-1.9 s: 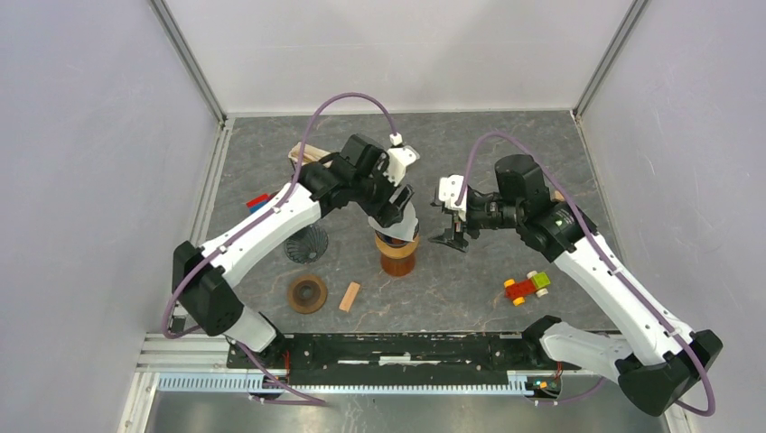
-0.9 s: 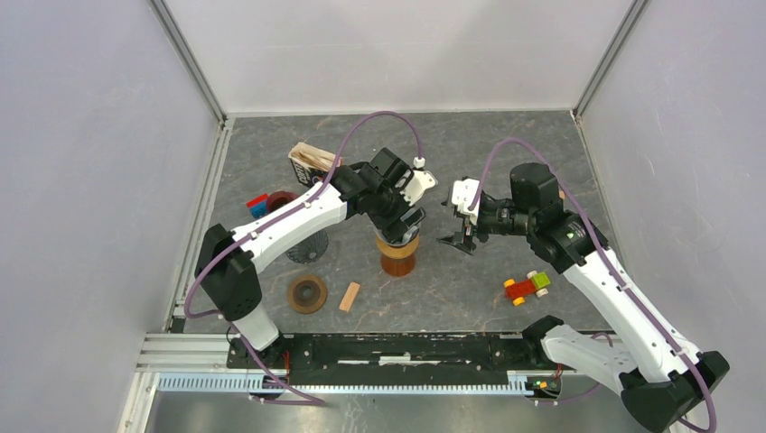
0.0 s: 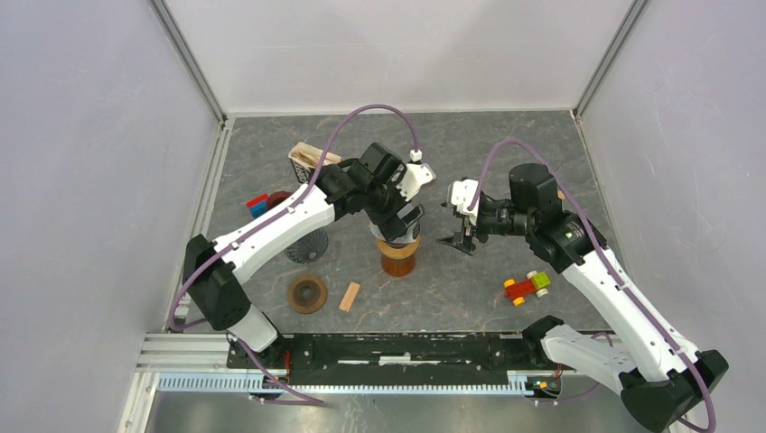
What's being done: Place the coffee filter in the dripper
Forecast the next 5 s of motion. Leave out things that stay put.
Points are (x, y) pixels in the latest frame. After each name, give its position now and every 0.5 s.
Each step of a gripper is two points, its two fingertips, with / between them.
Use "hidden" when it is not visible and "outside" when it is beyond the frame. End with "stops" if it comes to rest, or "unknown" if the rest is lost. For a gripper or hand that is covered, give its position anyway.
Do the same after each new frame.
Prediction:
robot's left gripper: (386, 205)/(404, 233) (388, 202)/(406, 230) (390, 209)/(407, 237) (390, 206)/(408, 234) (387, 197)/(406, 226) (375, 188)/(395, 220) (382, 200)/(399, 231) (385, 209)/(400, 239) (388, 199)/(403, 229) (388, 190)/(404, 221) (361, 162)/(384, 194)
robot's right gripper: (437, 239)/(441, 205) (437, 241)/(441, 208) (437, 242)/(441, 208) (436, 242)/(440, 209) (436, 242)/(440, 209) (435, 242)/(439, 209) (434, 242)/(438, 210) (434, 243)/(438, 211) (434, 244)/(438, 211) (433, 248)/(437, 215) (423, 270)/(430, 237)

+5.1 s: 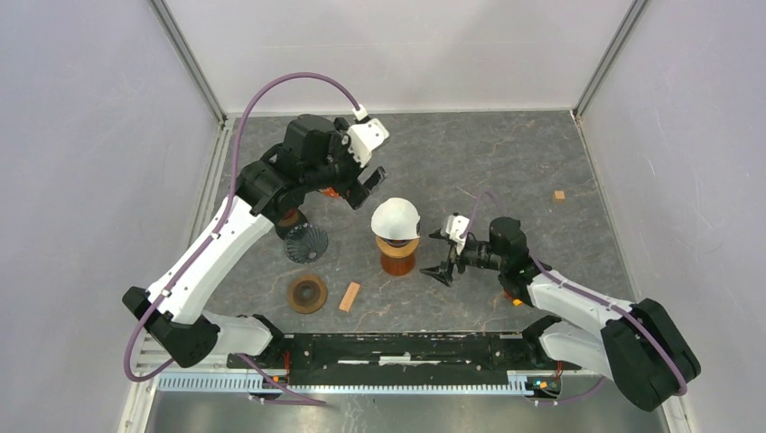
white paper coffee filter: (395, 219) (395, 219) (395, 219) (395, 219) (393, 218) (395, 213) (417, 196) (435, 183) (442, 179) stops
amber carafe with wood-collared dripper: (397, 250) (397, 250) (397, 250) (396, 250) (395, 249) (397, 245) (417, 228) (433, 216) (438, 212) stops
robot's left gripper: (354, 156)/(377, 187) (348, 151)/(373, 181) (350, 150)/(375, 180) (351, 153)/(375, 183) (351, 154)/(375, 184) (351, 154)/(375, 183) (348, 155)/(372, 185) (320, 158)/(347, 182) (261, 184)/(293, 198) (253, 193)/(275, 201) (274, 202)/(275, 203)
robot's right gripper: (420, 269)/(428, 237) (407, 265)/(417, 232) (403, 262)/(413, 231) (396, 262)/(406, 231) (394, 258)/(403, 230) (396, 252)/(405, 228) (413, 231)/(427, 211) (434, 219)/(452, 202) (441, 217)/(465, 198) (444, 227)/(468, 204) (446, 232)/(468, 208)

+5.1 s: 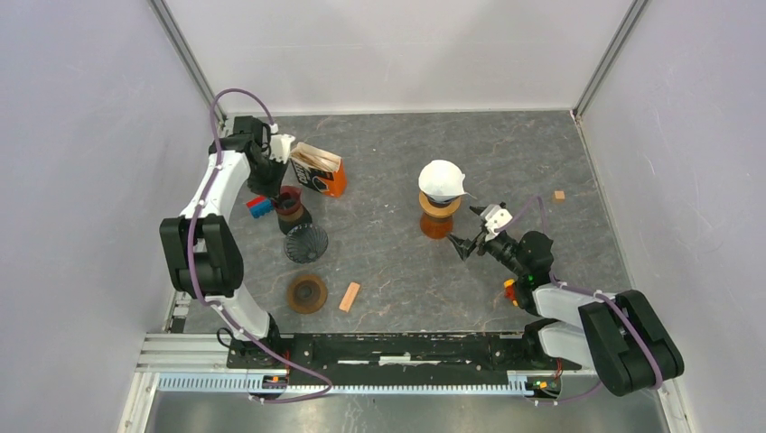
dark red carafe: (292, 211) (334, 209) (348, 223) stops
brown wooden ring: (308, 293) (308, 293) (308, 293) (308, 293) (308, 293) hidden (308, 293) (311, 294) (318, 296) (347, 279) (382, 250)
robot's left gripper: (278, 199)/(278, 199) (330, 194)/(330, 194) (338, 208)/(338, 208) (334, 203)/(344, 209) (313, 208)/(329, 235) (306, 291)/(303, 311) (308, 291)/(304, 308) (305, 299)/(303, 308) (310, 301)/(309, 304) (345, 283)/(345, 284) (387, 252)/(387, 252)
robot's right gripper: (446, 232)/(468, 207) (447, 228)/(468, 203) (451, 232)/(471, 206) (452, 233)/(472, 207) (458, 239)/(477, 211) (457, 245)/(473, 216) (456, 248)/(472, 218) (456, 249)/(471, 220) (455, 250)/(470, 220) (443, 245)/(452, 211) (425, 264)/(423, 226)

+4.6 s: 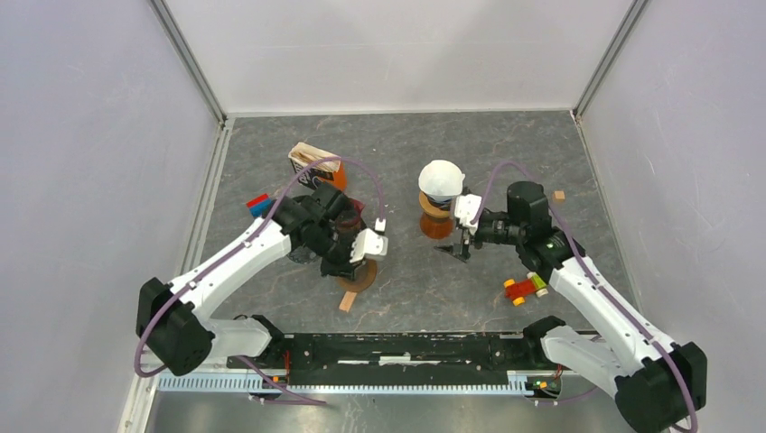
brown wooden ring: (357, 273) (391, 242) (393, 245) (390, 251) (391, 252) (389, 248) (376, 241) (372, 235) (373, 228) (350, 207) (337, 192)
robot's left gripper: (355, 277)/(355, 278) (393, 248)/(393, 249) (394, 252)/(394, 252) (393, 255)/(393, 255) (391, 256)/(391, 257) (364, 196)/(370, 223) (354, 220)/(360, 245) (355, 225)/(359, 239) (361, 234)/(361, 235) (330, 207)/(330, 207) (329, 200)/(329, 200)
robot's right gripper: (434, 247)/(439, 211) (423, 262)/(420, 228) (414, 255)/(408, 232) (408, 255)/(404, 244) (407, 256)/(404, 251) (412, 248)/(411, 244) (388, 242)/(388, 238) (389, 237)/(389, 233) (392, 234)/(392, 225) (401, 241)/(403, 211) (404, 242)/(407, 212)

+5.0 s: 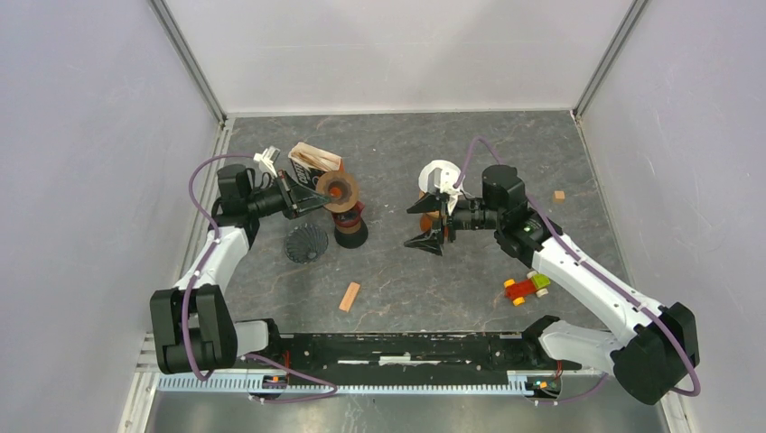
brown wooden ring: (337, 191) (339, 197) (342, 202) stops
ribbed smoky glass dripper: (306, 243) (306, 243) (306, 243) (306, 243) (306, 243) (306, 243) (306, 243) (306, 243) (305, 243) (301, 237) (307, 214)
robot's left gripper: (329, 200)/(329, 200) (331, 205)/(331, 205) (335, 210)/(335, 210) (336, 210)/(336, 209) (335, 216)/(337, 212) (333, 221)/(336, 214) (322, 225)/(331, 218) (278, 229)/(297, 230) (278, 244)/(291, 246) (294, 245)/(294, 245) (286, 210)/(286, 210)

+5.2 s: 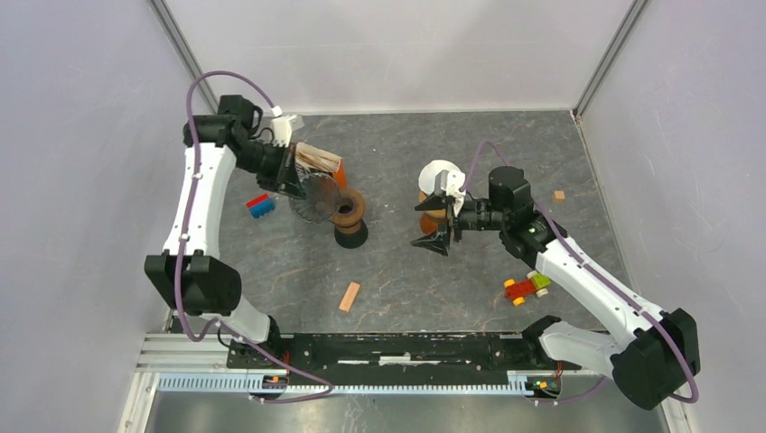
ribbed smoky glass dripper: (315, 197) (341, 189) stops
robot's left gripper: (305, 197)/(305, 197) (328, 188)/(328, 188) (329, 191)/(329, 191) (330, 195)/(330, 195) stops
robot's right gripper: (411, 242)/(415, 209) (384, 235)/(384, 199) (369, 232)/(365, 199) (357, 230)/(350, 202) (349, 223)/(345, 212) (347, 217)/(347, 216) stops

